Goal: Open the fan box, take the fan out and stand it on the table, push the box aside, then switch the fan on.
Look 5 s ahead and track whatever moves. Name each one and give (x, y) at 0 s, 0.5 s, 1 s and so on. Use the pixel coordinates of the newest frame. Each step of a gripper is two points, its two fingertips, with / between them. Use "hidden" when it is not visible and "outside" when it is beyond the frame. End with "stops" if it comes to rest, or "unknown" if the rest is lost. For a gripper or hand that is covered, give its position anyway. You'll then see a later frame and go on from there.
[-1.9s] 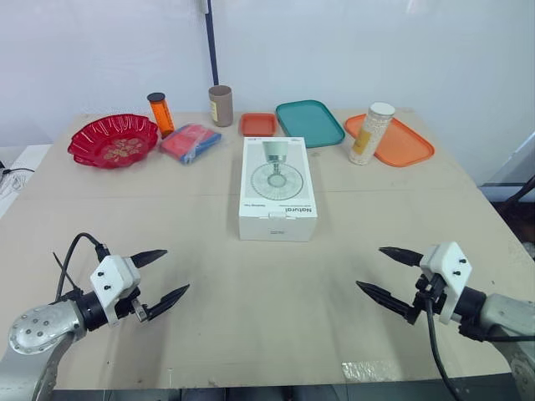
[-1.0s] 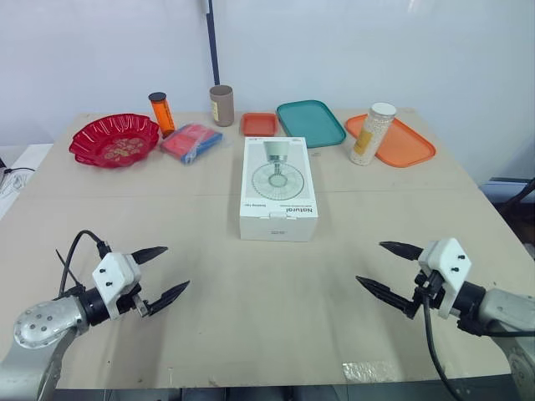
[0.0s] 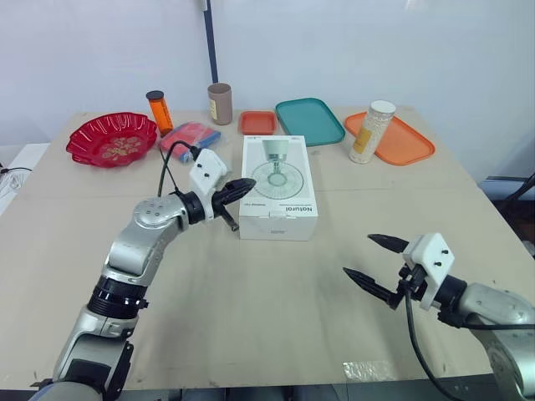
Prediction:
left gripper: (254, 180)/(256, 182) (267, 181)/(269, 183) (267, 182)/(269, 184) (267, 183)/(268, 185) (267, 182)/(268, 184) (267, 182)/(269, 184) (268, 182)/(270, 184) (270, 182)/(272, 184) (272, 182)/(274, 185) (273, 183)/(275, 185) (277, 186)/(279, 188)
right gripper: (367, 236)/(343, 268) (360, 232)/(337, 265) (334, 209)/(311, 244) (307, 186)/(284, 223) (301, 184)/(278, 219) (297, 183)/(274, 216) (297, 183)/(275, 216) (298, 183)/(276, 216) (298, 182)/(277, 215) (298, 180)/(277, 212) (300, 173)/(277, 205)

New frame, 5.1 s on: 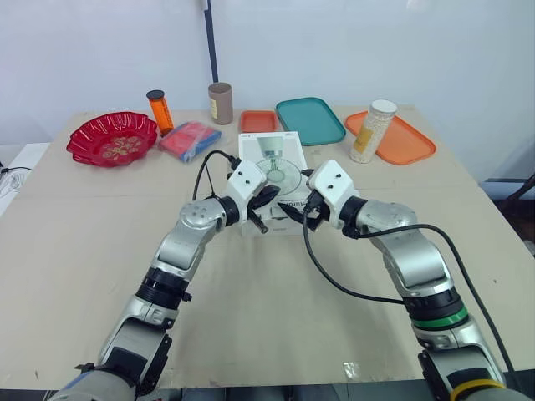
white fan box: (274, 184) (273, 184) (270, 184) (271, 184) (272, 190) (273, 197) stops
left gripper: (278, 187)/(280, 189) (276, 187)/(278, 189) (266, 188)/(267, 190) (257, 188)/(258, 190) (257, 188)/(259, 190) (257, 189)/(259, 190) (258, 189)/(260, 190) (259, 189)/(261, 190) (256, 181)/(258, 183) (225, 183)/(226, 185) (224, 186)/(225, 188)
right gripper: (300, 171)/(278, 203) (319, 158)/(292, 189) (318, 205)/(298, 240) (307, 212)/(290, 247) (308, 224)/(294, 261) (308, 235)/(297, 275) (311, 234)/(296, 270) (314, 230)/(295, 259) (316, 226)/(296, 255) (308, 212)/(292, 242) (298, 198)/(281, 223)

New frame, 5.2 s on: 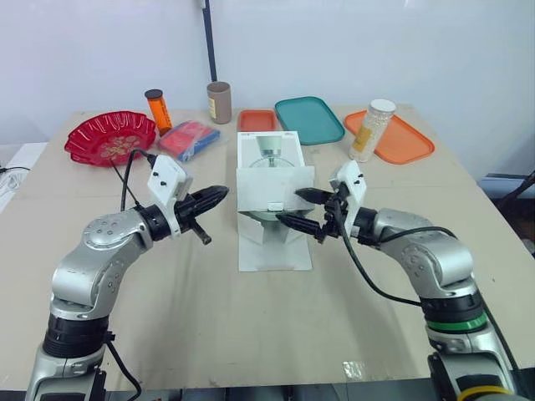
left gripper: (227, 187)/(228, 190) (247, 198)/(248, 200) (258, 185)/(260, 186) (259, 186)/(261, 188) (260, 187)/(262, 188) (263, 188)/(264, 190) (265, 189)/(267, 190) (265, 189)/(267, 190) (264, 189)/(265, 191) (261, 189)/(262, 191) (259, 189)/(261, 190)
right gripper: (294, 192)/(276, 216) (293, 191)/(273, 214) (293, 194)/(274, 222) (279, 218)/(270, 232) (270, 230)/(268, 233) (282, 229)/(281, 232) (301, 231)/(300, 234) (318, 232)/(317, 235) (323, 223)/(321, 226) (318, 214)/(316, 217) (326, 197)/(324, 199)

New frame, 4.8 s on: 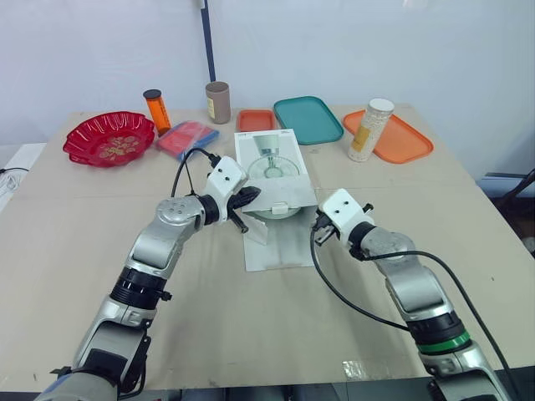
left gripper: (259, 189)/(261, 190) (256, 186)/(258, 188) (248, 180)/(250, 183) (262, 202)/(264, 205) (280, 216)/(282, 218) (270, 218)/(272, 221) (252, 219)/(254, 222) (235, 217)/(237, 220) (223, 215)/(225, 218) (230, 209)/(232, 211) (231, 205)/(232, 208)
right gripper: (318, 211)/(317, 213) (321, 187)/(319, 190) (298, 182)/(297, 185) (290, 184)/(288, 186) (288, 184)/(286, 186) (285, 183)/(284, 186) stops

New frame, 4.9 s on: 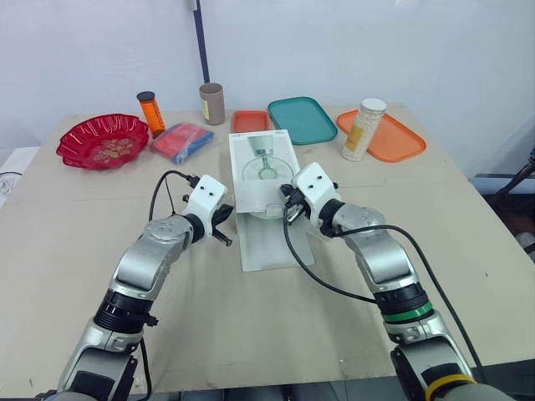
left gripper: (232, 206)/(233, 208) (227, 205)/(228, 207) (189, 218)/(191, 221) (196, 237)/(197, 240) (211, 246)/(212, 248) (234, 249)/(235, 252) (248, 240)/(250, 243) (259, 227)/(262, 231) (260, 223)/(262, 226) (268, 216)/(271, 221) (269, 218)/(273, 222)

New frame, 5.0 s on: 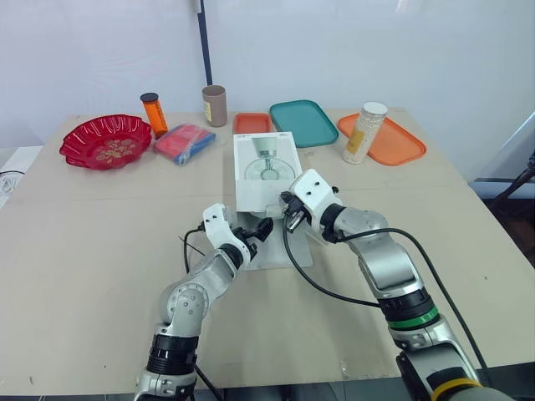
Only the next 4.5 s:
left gripper: (269, 218)/(273, 222) (269, 216)/(273, 221) (267, 212)/(271, 217) (270, 209)/(273, 215) (272, 204)/(275, 211) (272, 200)/(275, 207) (271, 200)/(274, 205) (269, 200)/(272, 204) (265, 205)/(267, 209) (260, 213)/(262, 216)

